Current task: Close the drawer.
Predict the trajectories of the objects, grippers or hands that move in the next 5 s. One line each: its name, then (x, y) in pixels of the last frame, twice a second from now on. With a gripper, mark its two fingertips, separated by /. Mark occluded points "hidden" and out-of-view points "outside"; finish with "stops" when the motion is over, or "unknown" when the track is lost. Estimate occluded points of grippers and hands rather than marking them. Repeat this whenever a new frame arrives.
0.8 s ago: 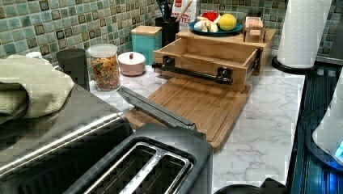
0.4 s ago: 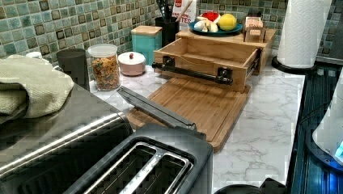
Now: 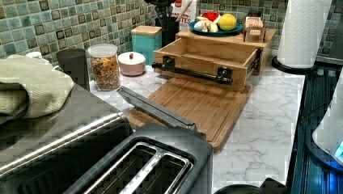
wooden drawer with black handle: (206, 63) (206, 63) (206, 63) (206, 63) (206, 63) (206, 63) (206, 63) (209, 60) (215, 55) (220, 50) (223, 47)
black robot gripper: (165, 31)/(168, 30) (171, 47)/(175, 47) (171, 56)/(175, 56) (170, 65)/(174, 65) (170, 73)/(174, 73) (174, 75)/(177, 75) (177, 77)/(181, 77) (183, 75)/(187, 75) (191, 68)/(195, 68) (198, 62)/(202, 62) (203, 58)/(206, 58)

